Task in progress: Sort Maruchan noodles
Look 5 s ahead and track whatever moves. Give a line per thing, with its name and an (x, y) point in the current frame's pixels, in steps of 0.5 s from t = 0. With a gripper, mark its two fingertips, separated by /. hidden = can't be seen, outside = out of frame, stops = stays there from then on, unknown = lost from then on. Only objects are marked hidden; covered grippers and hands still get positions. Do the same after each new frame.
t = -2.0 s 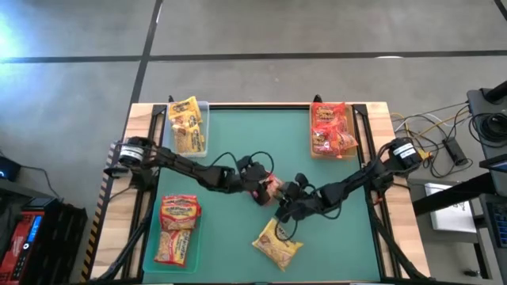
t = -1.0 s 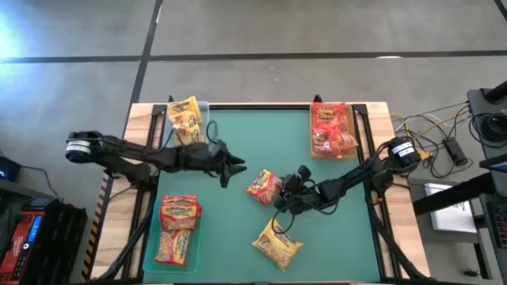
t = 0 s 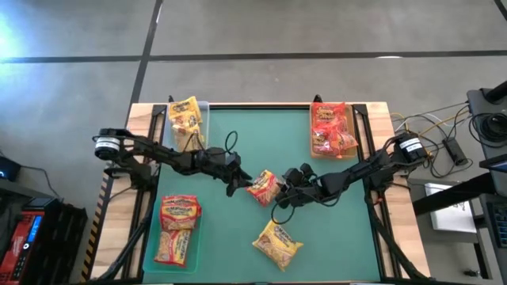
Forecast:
red Maruchan noodle packet: (265, 188) (265, 188) (267, 188) (268, 187) (269, 187) (269, 187) (270, 189) (270, 190) (271, 190) (270, 192) (266, 199)
robot's left gripper: (252, 179)/(253, 184) (251, 182)/(252, 187) (254, 179)/(255, 184) (259, 176)/(262, 179) (261, 175)/(263, 178) (259, 175)/(262, 177) (264, 184)/(266, 185) (266, 185)/(269, 184) (267, 185)/(271, 184) (267, 186)/(270, 186) (266, 188)/(267, 188)
robot's right gripper: (277, 183)/(281, 178) (277, 188)/(281, 184) (281, 189)/(285, 185) (282, 189)/(286, 184) (282, 188)/(286, 183) (282, 187)/(286, 183) (282, 188)/(285, 183) (282, 188)/(285, 183) (282, 187)/(285, 182) (284, 185)/(287, 180) (293, 181)/(296, 176)

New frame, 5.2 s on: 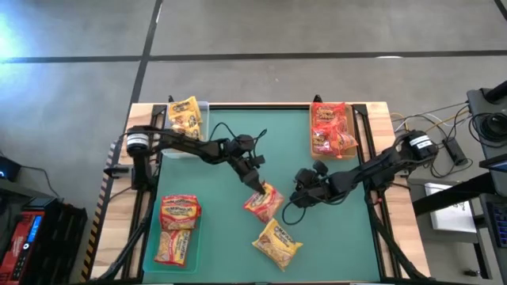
red Maruchan noodle packet: (264, 202) (222, 226) (189, 229) (177, 227) (168, 225) (168, 221) (174, 219) (178, 215) (178, 211) stops
green plastic bin: (173, 238) (173, 238) (170, 237) (169, 236) (170, 236) (171, 234) (173, 230) (173, 230) (173, 226) stops
robot's left gripper: (264, 193)/(265, 193) (227, 216)/(227, 219) (186, 224)/(186, 227) (169, 218)/(170, 222) (163, 218)/(165, 222) (166, 215)/(168, 219) (179, 213)/(180, 218) (178, 210)/(179, 214) (175, 206)/(177, 211) stops
robot's right gripper: (294, 182)/(297, 177) (293, 186)/(297, 182) (284, 194)/(287, 189) (284, 198)/(287, 193) (283, 218)/(284, 212) (286, 243)/(285, 237) (280, 236)/(279, 229) (273, 237)/(271, 229) (275, 210)/(275, 204) (287, 209)/(288, 204) (284, 210)/(285, 204)

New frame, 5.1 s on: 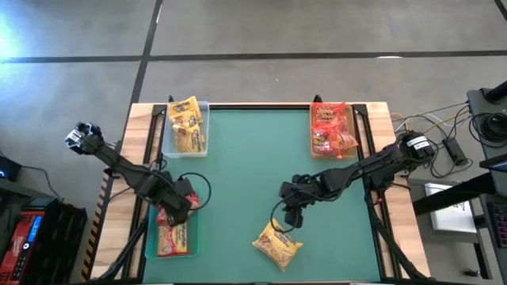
yellow Maruchan noodle packet: (277, 244) (277, 244) (277, 244) (277, 244) (277, 244) (277, 244) (277, 244) (274, 241) (270, 237) (269, 225) (270, 202)
robot's left gripper: (176, 203)/(178, 207) (179, 192)/(184, 205) (221, 175)/(228, 189) (244, 199)/(249, 213) (258, 217)/(261, 232) (265, 229)/(268, 244) (267, 235)/(269, 251) (268, 238)/(270, 253) (267, 237)/(269, 252) (267, 223)/(269, 238) (270, 200)/(273, 214)
robot's right gripper: (283, 210)/(284, 204) (274, 210)/(275, 204) (263, 209)/(263, 202) (267, 215)/(267, 208) (281, 233)/(283, 228) (284, 248)/(286, 243) (283, 275)/(284, 269) (288, 276)/(289, 270) (284, 253)/(285, 246) (278, 242)/(279, 236) (289, 227)/(290, 220)

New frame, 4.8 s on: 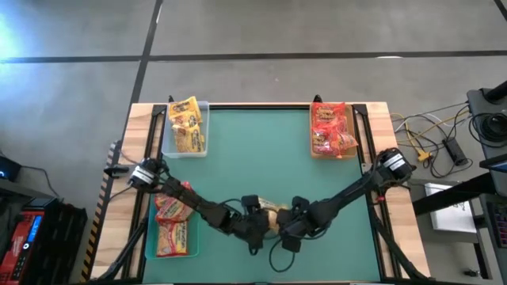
yellow Maruchan noodle packet: (271, 215) (269, 181) stops
robot's left gripper: (268, 214)/(270, 228) (270, 180)/(274, 193) (274, 174)/(278, 187) (261, 183)/(265, 197) (253, 218)/(251, 231) (254, 213)/(254, 224) (253, 179)/(256, 187) (256, 171)/(262, 177) stops
robot's right gripper: (285, 231)/(286, 224) (294, 220)/(295, 214) (302, 202)/(304, 196) (290, 206)/(291, 202) (285, 206)/(287, 201) (284, 201)/(285, 196) (284, 190)/(286, 185) (284, 178)/(288, 174) (278, 178)/(282, 175) (277, 185)/(280, 181) (277, 186)/(281, 183)

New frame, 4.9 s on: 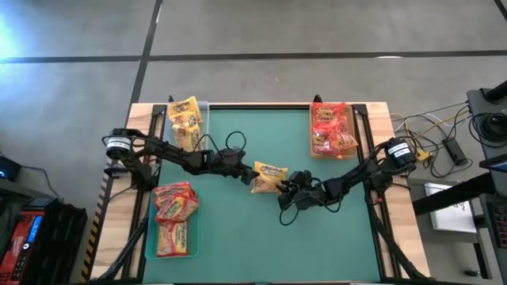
yellow Maruchan noodle packet: (269, 178) (270, 178) (270, 179) (269, 175) (259, 159) (216, 135) (191, 127) (187, 128) (187, 129) (187, 130) (186, 133)
robot's left gripper: (253, 170)/(260, 174) (264, 175)/(270, 180) (268, 178)/(273, 183) (269, 178)/(272, 181) (263, 161)/(266, 164) (219, 132)/(224, 136) (182, 134)/(189, 138) (189, 138)/(195, 142) (186, 133)/(193, 138) (175, 126)/(185, 132) (176, 127)/(187, 132)
robot's right gripper: (277, 186)/(281, 183) (277, 186)/(281, 182) (277, 186)/(281, 182) (282, 185)/(285, 181) (287, 186)/(290, 182) (289, 183)/(292, 179) (289, 182)/(292, 177) (289, 182)/(293, 177) (289, 182)/(293, 177) (289, 182)/(293, 177) (289, 176)/(292, 171)

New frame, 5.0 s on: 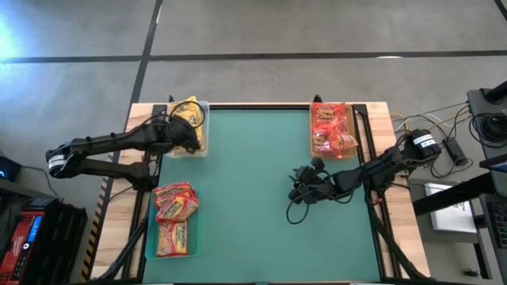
robot's left gripper: (176, 127)/(187, 132) (188, 126)/(198, 132) (195, 133)/(203, 139) (201, 143)/(208, 149) (202, 144)/(209, 150) (202, 144)/(209, 151) (206, 147)/(212, 155) (208, 151)/(212, 160) (209, 153)/(213, 161) (210, 153)/(214, 162) (207, 150)/(210, 158)
robot's right gripper: (289, 176)/(292, 171) (295, 167)/(298, 162) (292, 163)/(293, 158) (304, 151)/(305, 147) (310, 150)/(311, 145) (314, 150)/(315, 145) (315, 151)/(317, 147) stops

